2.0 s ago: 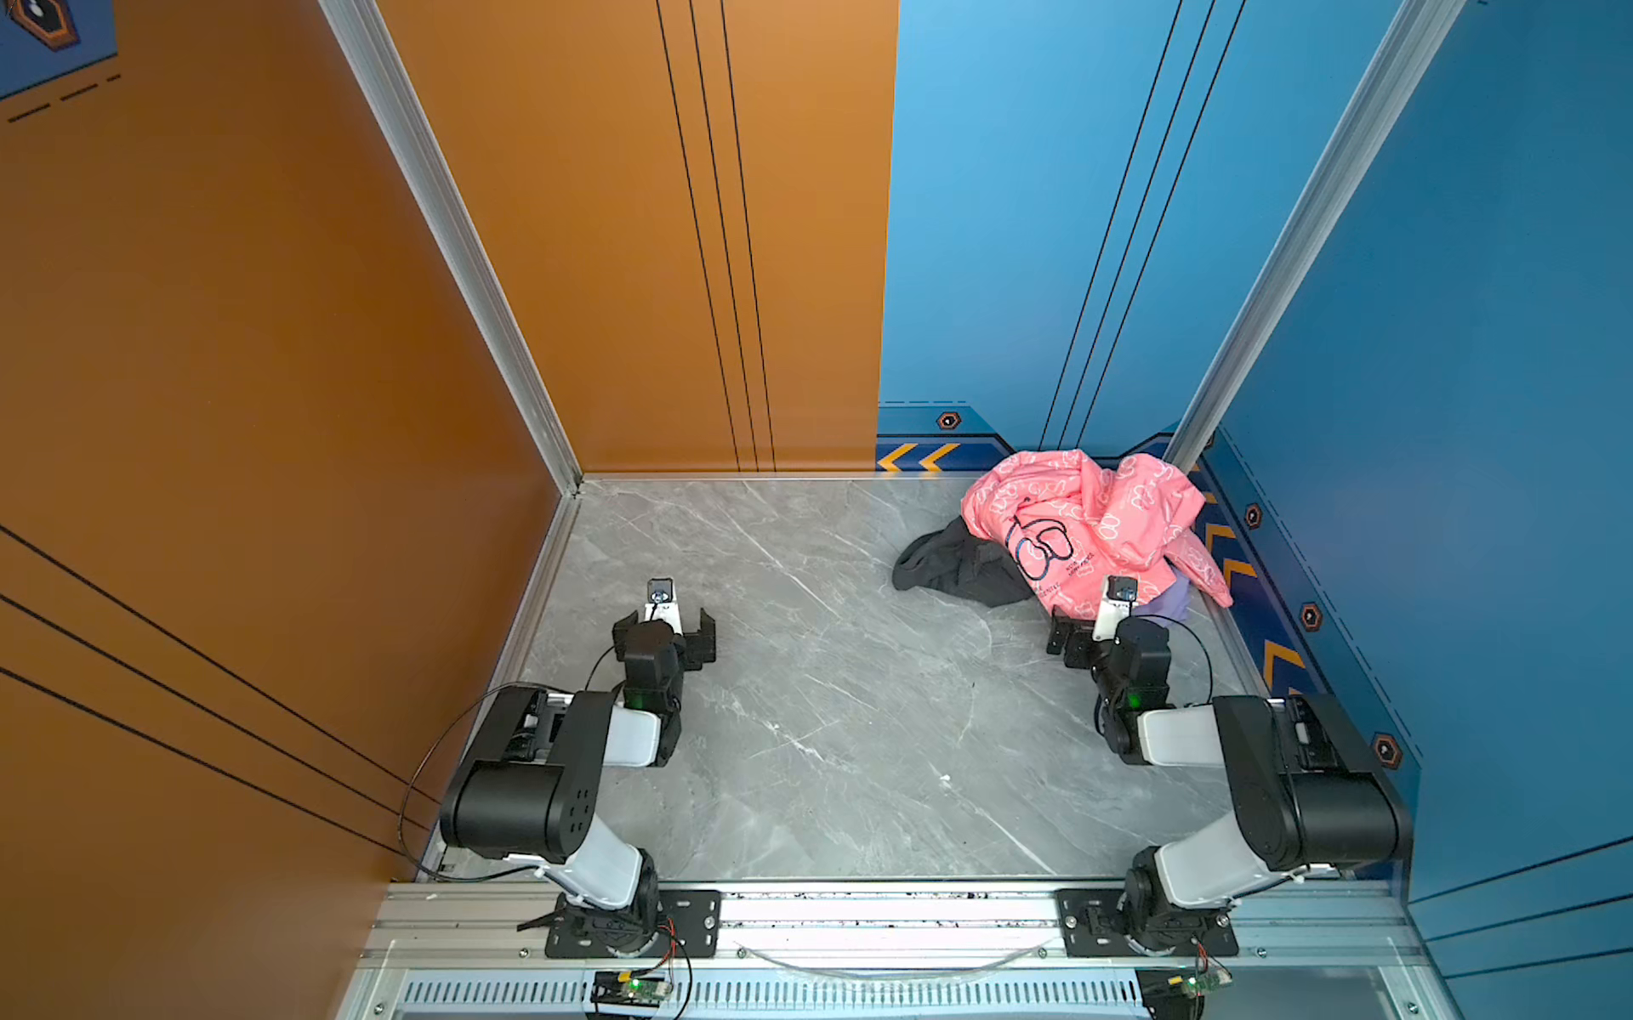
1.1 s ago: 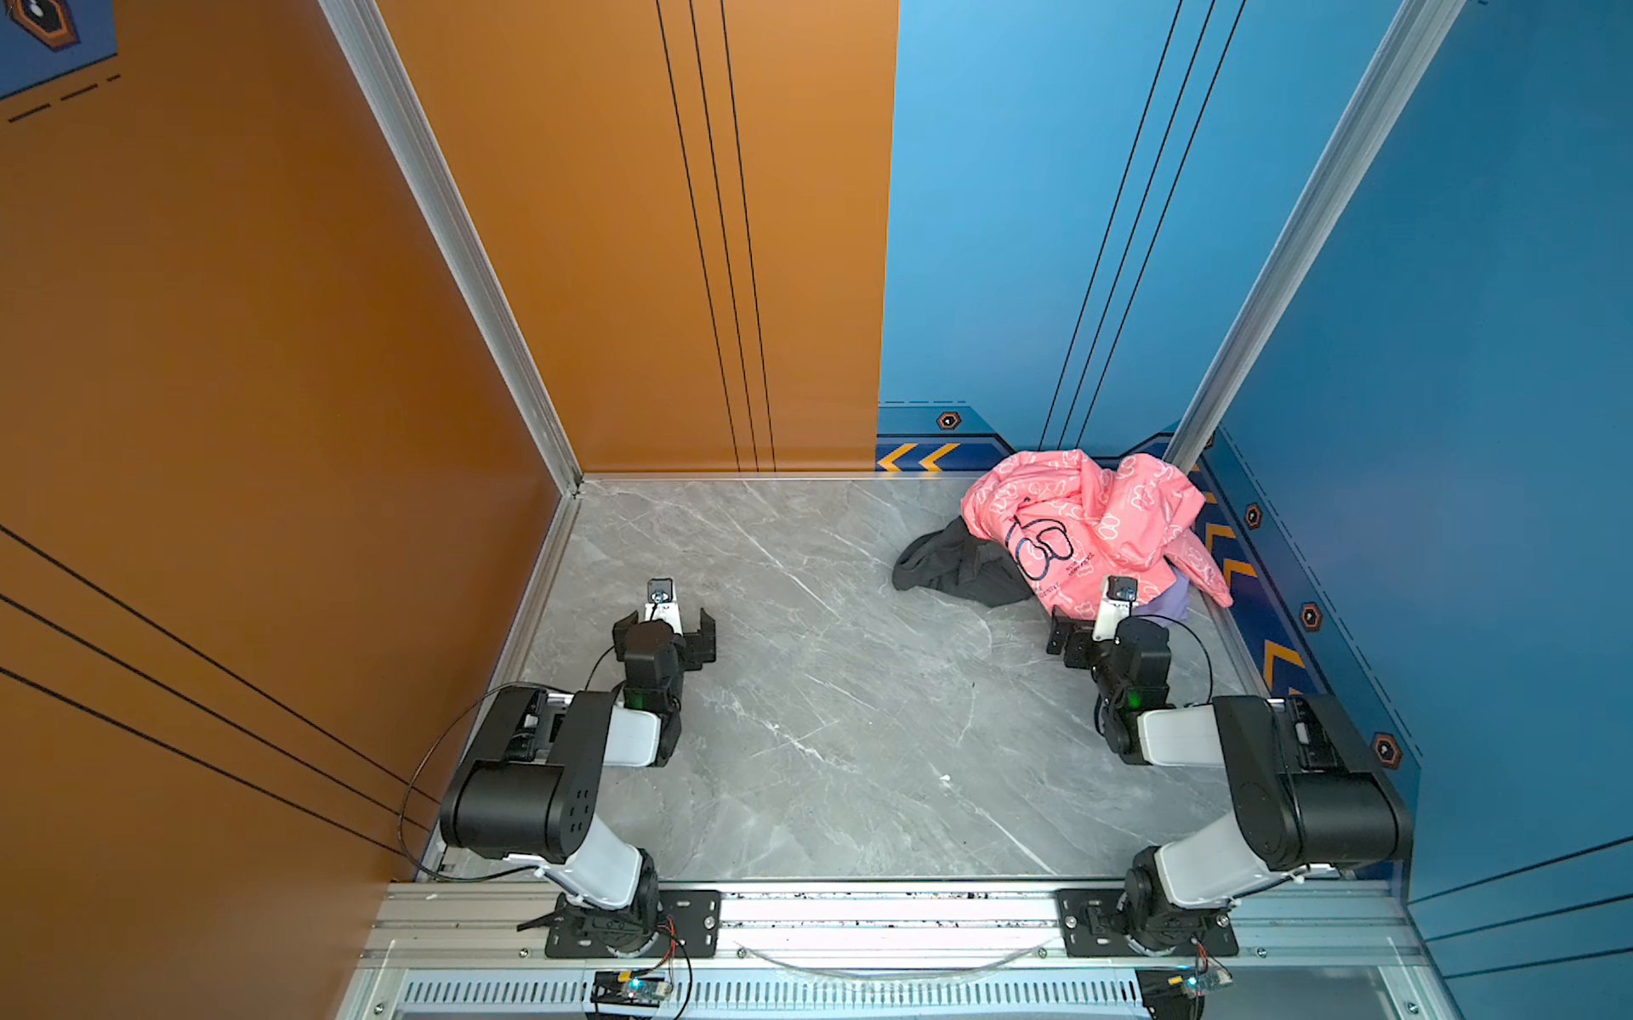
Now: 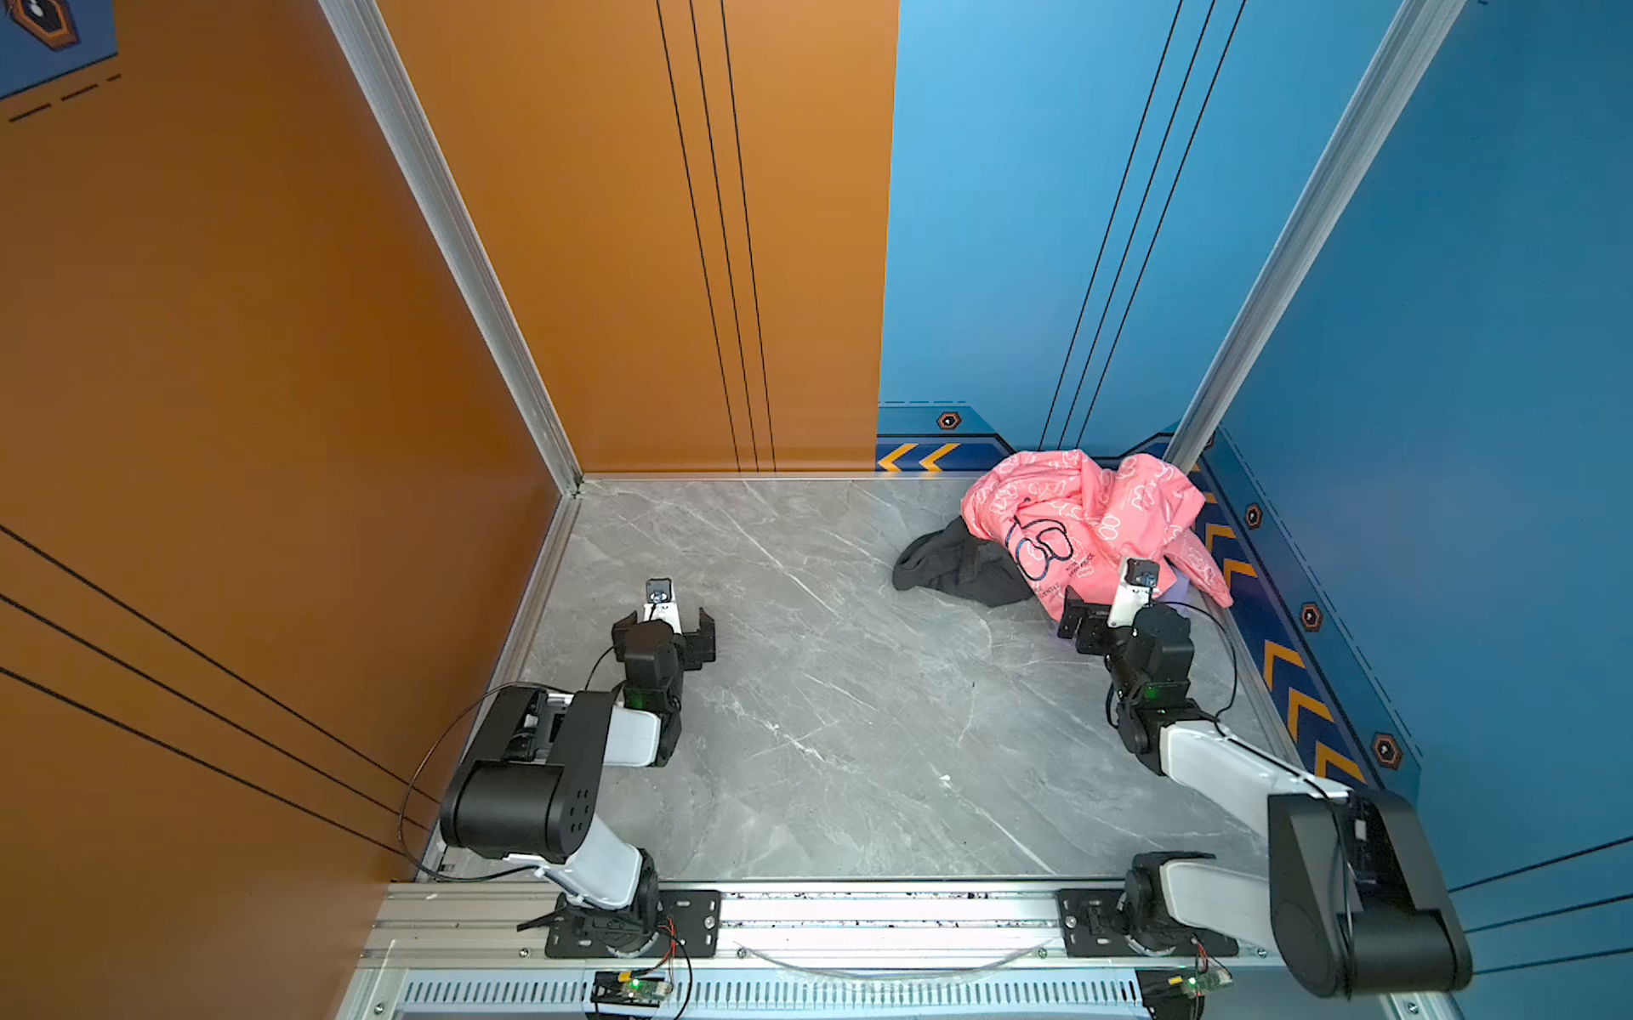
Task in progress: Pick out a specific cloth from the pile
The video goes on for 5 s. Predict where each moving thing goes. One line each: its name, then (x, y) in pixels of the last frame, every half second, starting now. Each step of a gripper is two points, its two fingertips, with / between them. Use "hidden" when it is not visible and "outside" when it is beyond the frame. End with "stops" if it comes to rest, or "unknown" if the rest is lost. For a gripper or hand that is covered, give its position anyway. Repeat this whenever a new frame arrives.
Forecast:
purple cloth: (1130, 589) (1130, 589) (1130, 589) (1130, 589) (1130, 589) (1131, 591) (1140, 614) (1140, 610) (1130, 598) (1090, 607) (1046, 635)
pink patterned garment: (1090, 535) (1090, 535) (1090, 535) (1090, 535) (1090, 535) (1090, 535) (1089, 535) (1083, 530) (1075, 525) (1060, 521) (1056, 542)
dark grey cloth: (980, 561) (980, 561) (980, 561) (980, 561) (980, 561) (980, 561) (980, 561) (977, 561) (973, 557) (958, 550) (949, 542)
robot's left gripper: (637, 613)/(699, 610) (599, 562)/(672, 554) (655, 590)/(722, 601) (661, 597)/(729, 617) (659, 600)/(729, 622) (662, 606)/(732, 631) stops
robot's right gripper: (1068, 590)/(1134, 596) (1078, 598)/(1144, 613) (1133, 616)/(1175, 655) (1136, 635)/(1148, 664) (1126, 625)/(1131, 646) (1137, 622)/(1137, 625) (1161, 597)/(1161, 598) (1167, 562)/(1168, 564) (1160, 530)/(1161, 531) (1100, 504)/(1101, 505) (976, 553)/(977, 552)

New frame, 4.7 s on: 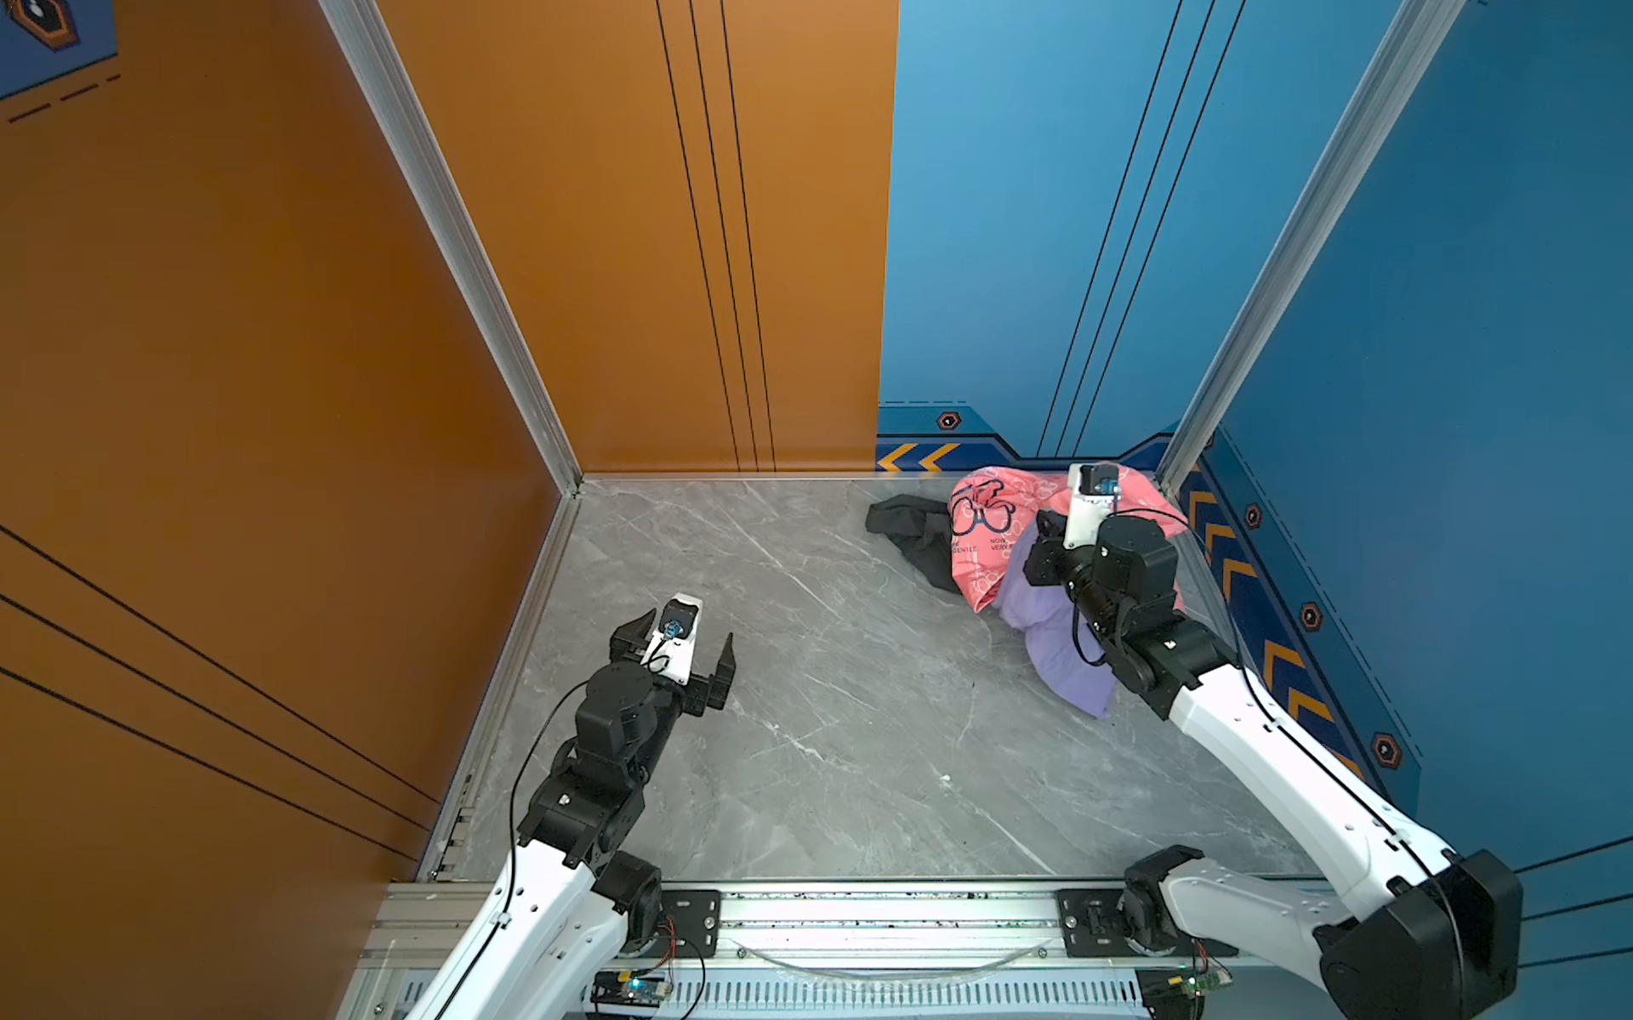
purple cloth: (1061, 620) (1032, 649) (1032, 622) (1055, 565) (1067, 558) (1043, 555) (939, 592) (850, 661) (842, 678) stops
pink patterned garment: (1054, 528) (1057, 555) (1061, 562) (1064, 540) stops
dark grey cloth: (949, 543) (949, 541) (949, 541) (956, 543) (961, 545) (972, 550) (984, 556) stops
robot's left gripper: (656, 613)/(728, 636) (658, 614)/(729, 638) (657, 615)/(729, 639) (659, 616)/(730, 641) (660, 616)/(731, 642) (663, 616)/(733, 642) (674, 617)/(743, 649) (686, 617)/(753, 654) stops
robot's right gripper: (1039, 515)/(1040, 514) (951, 579)/(952, 578) (1017, 518)/(1018, 517) (1111, 460)/(1113, 460) (1146, 425)/(1148, 425) (1123, 368)/(1125, 368) (888, 476)/(889, 475) (829, 605)/(852, 574) (857, 614)/(892, 571) (845, 662)/(883, 632) (841, 665)/(848, 662)

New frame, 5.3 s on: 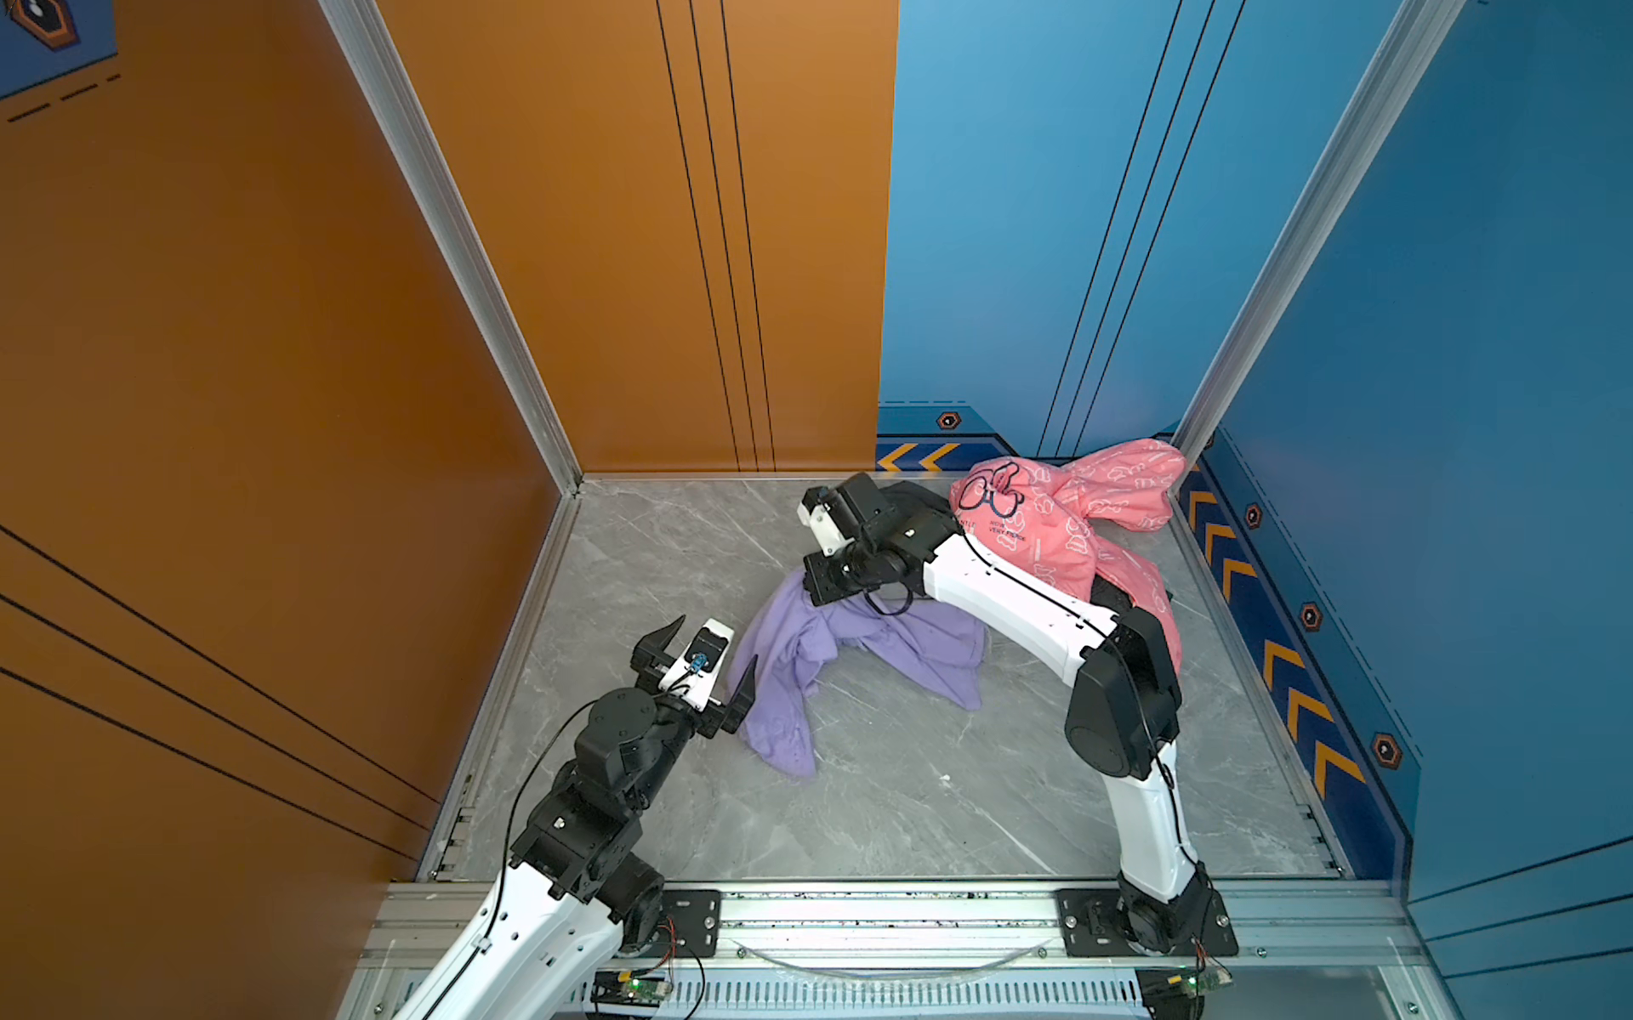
purple cloth: (837, 653) (750, 568) (712, 576) (718, 594) (722, 605) stops
robot's left gripper: (686, 619)/(753, 658) (678, 618)/(747, 654) (652, 618)/(727, 647) (618, 623)/(699, 640) (603, 627)/(686, 639) (598, 629)/(682, 638) (592, 631)/(676, 638) (603, 630)/(684, 640) (611, 632)/(686, 641) (602, 651)/(670, 641) (619, 634)/(683, 625)
robot's right gripper: (807, 585)/(809, 584) (730, 441)/(732, 441) (734, 552)/(735, 552) (719, 685)/(723, 683) (718, 721)/(733, 717) (708, 704)/(740, 698) (733, 632)/(778, 618) (861, 554)/(918, 543) (1021, 578)/(1087, 588) (1074, 624)/(1143, 637) (1055, 621)/(1121, 626)

